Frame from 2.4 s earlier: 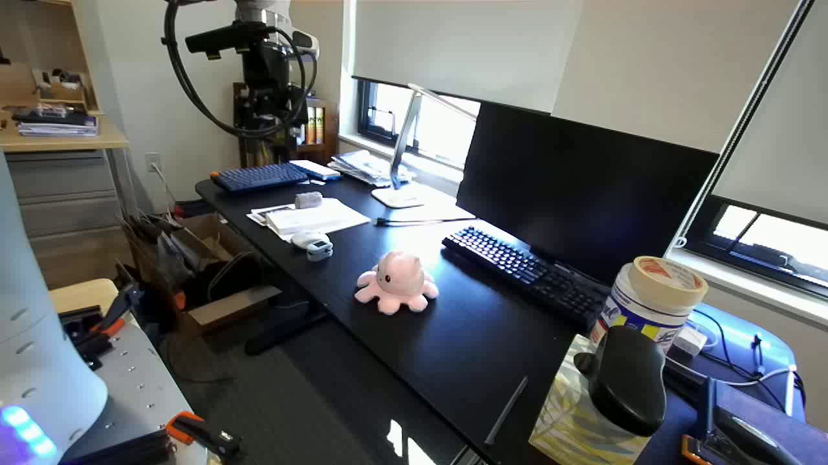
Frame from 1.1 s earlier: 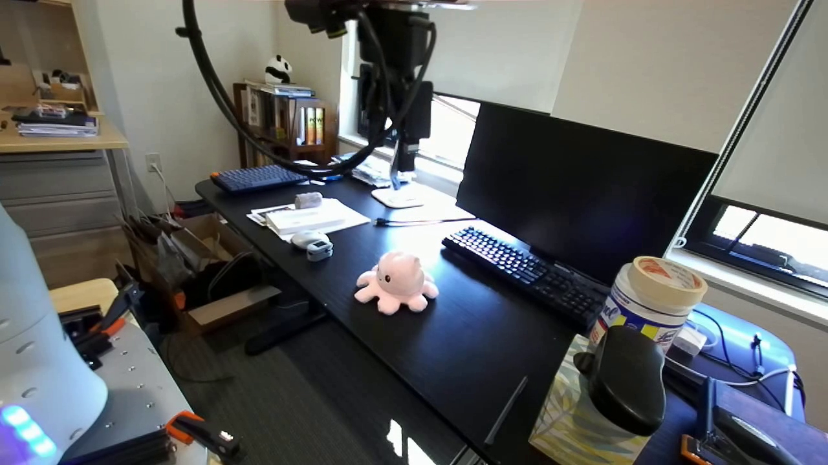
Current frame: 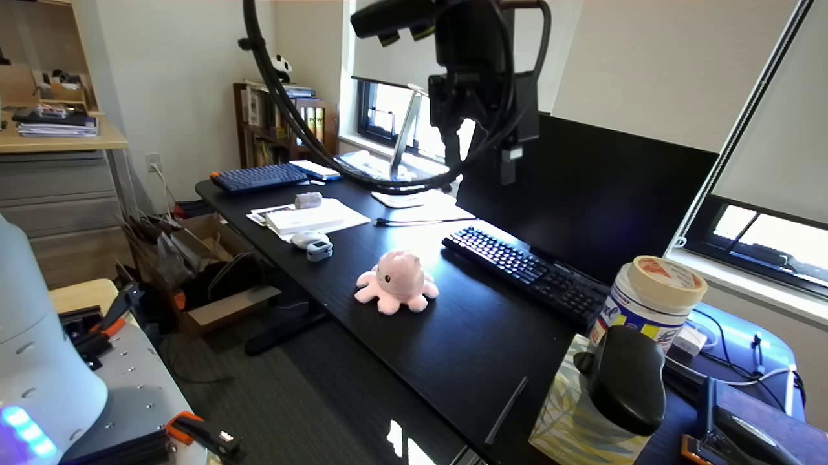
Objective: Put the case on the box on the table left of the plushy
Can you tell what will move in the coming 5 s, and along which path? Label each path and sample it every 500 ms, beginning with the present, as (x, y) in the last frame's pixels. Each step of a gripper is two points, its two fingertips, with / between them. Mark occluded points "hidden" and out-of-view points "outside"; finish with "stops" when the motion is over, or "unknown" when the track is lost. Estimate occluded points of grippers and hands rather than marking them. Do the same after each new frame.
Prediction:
black glasses case: (627, 380) (627, 380) (627, 380) (627, 380) (627, 380) (627, 380) (629, 382) (634, 381) (676, 376) (648, 311) (570, 259)
gripper: (505, 185)/(458, 169) (588, 286)/(520, 262) (643, 318)/(561, 288) (671, 321)/(581, 292) (709, 357)/(614, 328) (674, 374)/(592, 342) (681, 399)/(599, 363) (661, 390)/(601, 363) (704, 395)/(634, 361) (690, 325)/(612, 296) (597, 268)/(531, 250)

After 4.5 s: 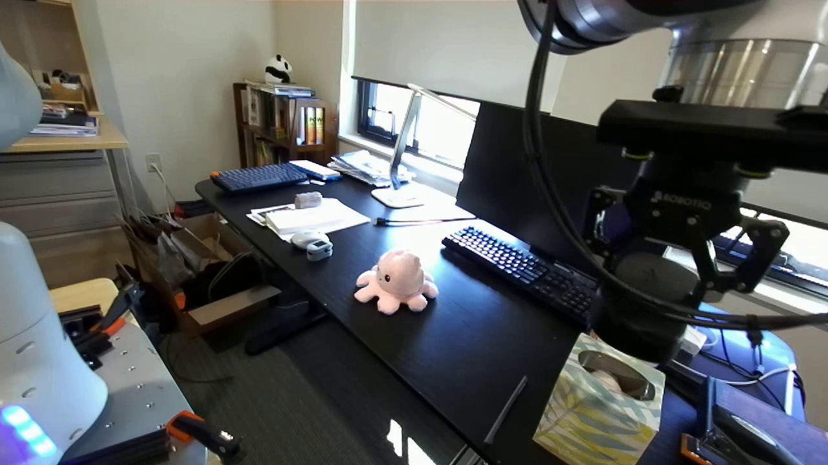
black glasses case: (646, 306) (564, 255) (487, 242) (409, 232) (346, 224) (325, 222) (321, 229) (341, 246) (351, 256) stops
gripper: (682, 319)/(605, 292) (596, 268)/(531, 250) (551, 277)/(495, 256) (406, 265)/(373, 246) (364, 235)/(337, 218) (334, 232)/(308, 215) (332, 239)/(309, 223) (344, 261)/(327, 246) (354, 266)/(339, 251) (357, 266)/(340, 252) (359, 259)/(337, 243)

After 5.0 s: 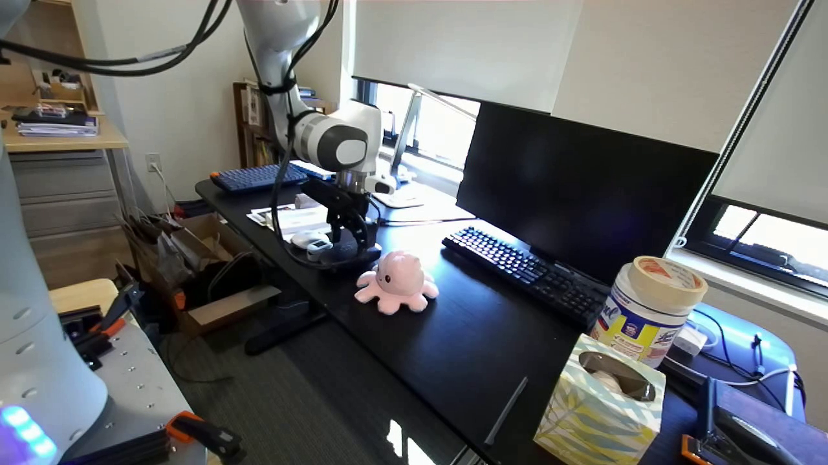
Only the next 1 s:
gripper: (359, 259)/(337, 243) (353, 224)/(325, 212) (345, 206)/(312, 195)

